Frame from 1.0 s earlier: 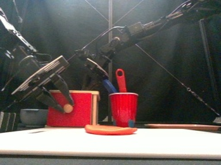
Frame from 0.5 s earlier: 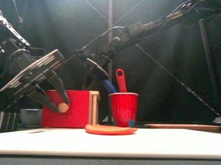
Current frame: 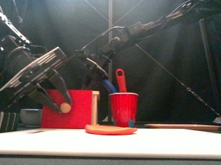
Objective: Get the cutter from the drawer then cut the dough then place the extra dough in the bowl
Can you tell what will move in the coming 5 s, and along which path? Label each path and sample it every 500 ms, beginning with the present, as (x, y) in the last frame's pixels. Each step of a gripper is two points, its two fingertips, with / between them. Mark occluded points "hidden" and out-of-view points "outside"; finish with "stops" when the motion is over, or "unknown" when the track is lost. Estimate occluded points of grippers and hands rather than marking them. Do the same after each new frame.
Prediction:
robot's left gripper: (54, 105)/(69, 94) (48, 106)/(64, 94) (48, 106)/(64, 93) (43, 107)/(65, 90) (50, 86)/(66, 66) (50, 63)/(52, 39) (47, 55)/(41, 34) (47, 60)/(42, 41) (46, 62)/(41, 43) (44, 65)/(40, 46) (44, 65)/(40, 46)
robot's right gripper: (83, 90)/(83, 90) (83, 90)/(83, 90) (82, 90)/(82, 90) (82, 90)/(82, 90) (77, 84)/(77, 85) (78, 61)/(78, 61) (73, 57)/(77, 65) (71, 70)/(75, 76) (69, 80)/(74, 85) (68, 84)/(73, 88) (69, 90)/(74, 94)

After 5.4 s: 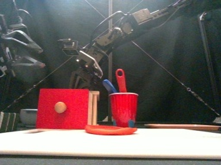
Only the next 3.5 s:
metal dough cutter: hidden hidden hidden (63, 101) (63, 95) (67, 82) (90, 61) (105, 48)
robot's right gripper: (70, 92)/(74, 95) (69, 90)/(72, 93) (70, 85)/(73, 88) (69, 82)/(72, 85) (69, 76)/(72, 80) (72, 65)/(75, 69) (87, 41)/(88, 47) (129, 33)/(128, 41)

